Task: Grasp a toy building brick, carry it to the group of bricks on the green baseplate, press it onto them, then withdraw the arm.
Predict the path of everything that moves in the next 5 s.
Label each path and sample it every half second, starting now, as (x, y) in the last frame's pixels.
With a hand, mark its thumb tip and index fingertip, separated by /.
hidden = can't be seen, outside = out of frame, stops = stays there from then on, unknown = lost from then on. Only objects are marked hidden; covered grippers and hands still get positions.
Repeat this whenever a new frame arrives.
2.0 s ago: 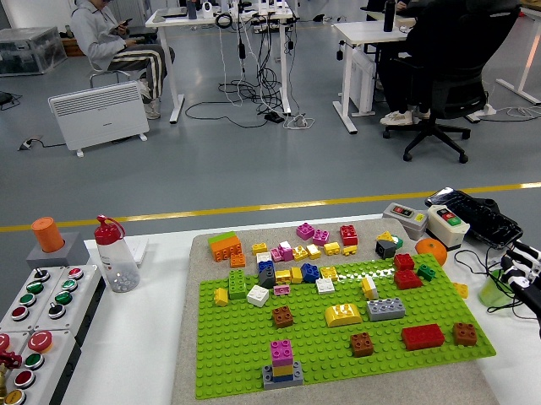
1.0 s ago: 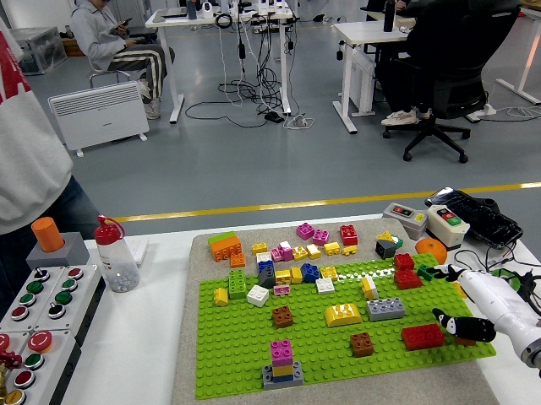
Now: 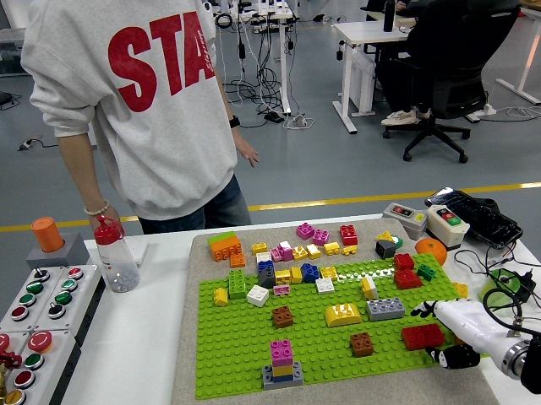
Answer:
long red brick: (423, 337) (423, 337) (423, 337) (423, 337) (422, 336) (420, 331) (398, 314) (363, 312) (324, 315) (288, 325) (267, 342)
pink square brick: (305, 231) (305, 231) (304, 231) (282, 231) (282, 232) (282, 232) (283, 231) (314, 226) hidden (405, 330) (406, 331)
pink square brick: (320, 237) (320, 237) (320, 238) (314, 234) (313, 234) (313, 234) (313, 232) (370, 231) (422, 288) (431, 312) (431, 315)
white and black robot hand: (426, 349)/(411, 314) (428, 353)/(413, 320) (423, 351)/(412, 322) (427, 346)/(416, 324) (426, 346)/(415, 325) (423, 341)/(412, 319) (401, 324)/(391, 303) (367, 323)/(358, 300) (327, 326)/(318, 302) (292, 336)/(283, 312) (272, 353)/(262, 328)
human hand, with bead bracelet on the left: (121, 230)/(118, 240) (217, 203)/(217, 211) (308, 222)/(303, 239) (287, 231)/(283, 240) (287, 233)/(282, 241) (288, 234)/(282, 241) (288, 232)/(284, 241) (319, 228)/(315, 237) (395, 294)/(389, 307) (417, 322)/(408, 336) (397, 272)/(396, 291)
human hand, with wristwatch on the right: (246, 158)/(254, 166) (309, 198)/(325, 205) (316, 237)/(326, 240) (309, 231)/(318, 239) (307, 231)/(316, 239) (308, 231)/(314, 240) (306, 229)/(313, 240) (362, 227)/(376, 236) (415, 282)/(429, 298) (424, 305)/(435, 322) (409, 267)/(427, 287)

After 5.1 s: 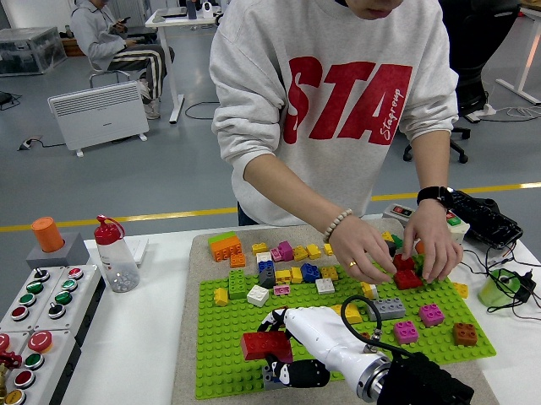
long red brick: (264, 345) (258, 345) (264, 344) (274, 343) (277, 342) (279, 342) (280, 343) stops
red sloped brick: (407, 279) (405, 268) hidden hidden hidden hidden hidden hidden hidden hidden hidden
brown square brick: (361, 344) (361, 344) hidden hidden hidden (372, 343) stops
white and black robot hand: (268, 356)/(259, 332) (261, 356)/(252, 332) (266, 355)/(258, 331) (277, 354)/(268, 330) (279, 353)/(271, 329) (282, 352)/(273, 328) (283, 354)/(275, 330) (285, 354)/(277, 330) stops
human hand, with bead bracelet on the left: (391, 258)/(392, 279) (297, 222)/(297, 236) (250, 213)/(249, 224) (230, 217)/(232, 226) (226, 212)/(229, 221) (206, 206)/(208, 213) (165, 207)/(166, 213) (150, 221)/(147, 225) (152, 229)/(149, 233) stops
human hand, with wristwatch on the right: (406, 256)/(425, 278) (394, 262)/(411, 278) (329, 327)/(342, 340) (357, 327)/(374, 342) (366, 323)/(379, 342) (351, 281)/(364, 300) (318, 199)/(328, 205) (285, 197)/(291, 200) (278, 201)/(283, 206) stops

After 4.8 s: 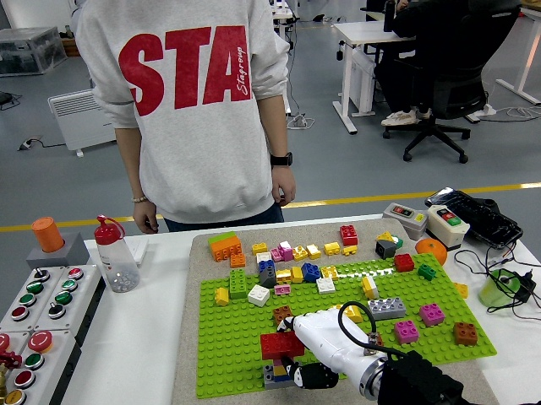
human hand, with bead bracelet on the left: (156, 229)/(152, 233) (156, 229)/(152, 233) (156, 229)/(152, 234) (156, 229)/(152, 234) (156, 229)/(152, 234) (156, 228)/(152, 232) (155, 220)/(153, 225) (160, 210)/(158, 215) (188, 208)/(188, 222) (218, 218)/(220, 230) (196, 223)/(199, 234)
human hand, with wristwatch on the right: (277, 201)/(282, 206) (277, 201)/(282, 206) (277, 201)/(282, 206) (277, 201)/(282, 206) (277, 202)/(282, 207) (277, 201)/(282, 207) (273, 198)/(278, 208) (260, 186)/(261, 201) (272, 226)/(276, 236) (314, 197)/(319, 202) (309, 181)/(315, 189)

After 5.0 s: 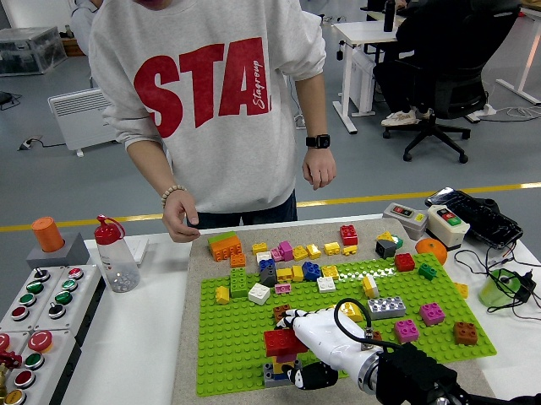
white and black robot hand: (284, 367)/(276, 325) (284, 369)/(275, 321) (281, 371)/(270, 317) (273, 374)/(264, 307) (280, 346)/(276, 285) (287, 316)/(272, 297) (286, 325)/(273, 322) (286, 338)/(275, 336) (289, 347)/(278, 347) (287, 350)/(277, 350) (285, 353)/(275, 352)
human hand, with bead bracelet on the left: (196, 223)/(199, 234) (177, 227)/(178, 240) (181, 232)/(179, 247) (183, 226)/(178, 244) (229, 258)/(223, 272) (266, 302)/(248, 317) (207, 231)/(200, 242) (165, 203)/(162, 207) (169, 213)/(167, 217) (171, 216)/(168, 220) (172, 217)/(169, 221)
human hand, with wristwatch on the right: (309, 181)/(315, 189) (300, 177)/(307, 187) (296, 178)/(303, 187) (294, 179)/(302, 188) (310, 186)/(318, 194) (318, 186)/(325, 194) (312, 192)/(319, 199) (299, 202)/(304, 208) (292, 201)/(297, 208) (291, 198)/(296, 204) (291, 197)/(297, 203)

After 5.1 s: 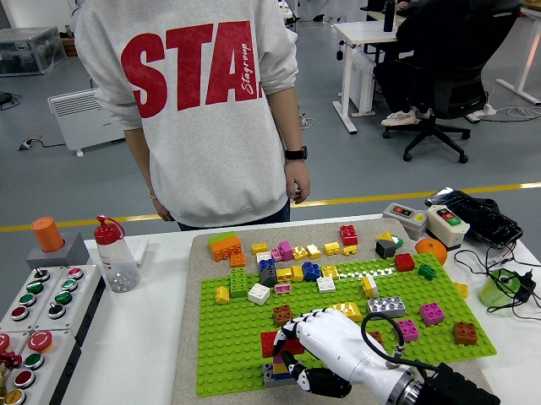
white and black robot hand: (285, 354)/(275, 353) (286, 351)/(276, 351) (287, 352)/(277, 352) (287, 354)/(277, 354) (287, 347)/(277, 346) (300, 323)/(289, 320) (359, 277)/(352, 248) (408, 238)/(412, 205) (462, 228)/(477, 203) (484, 246)/(510, 218) (480, 256)/(491, 244)
human hand, with wristwatch on the right: (292, 197)/(297, 203) (292, 197)/(298, 203) (287, 196)/(292, 202) (138, 172)/(136, 183) (105, 159)/(111, 169) outside outside outside outside outside outside

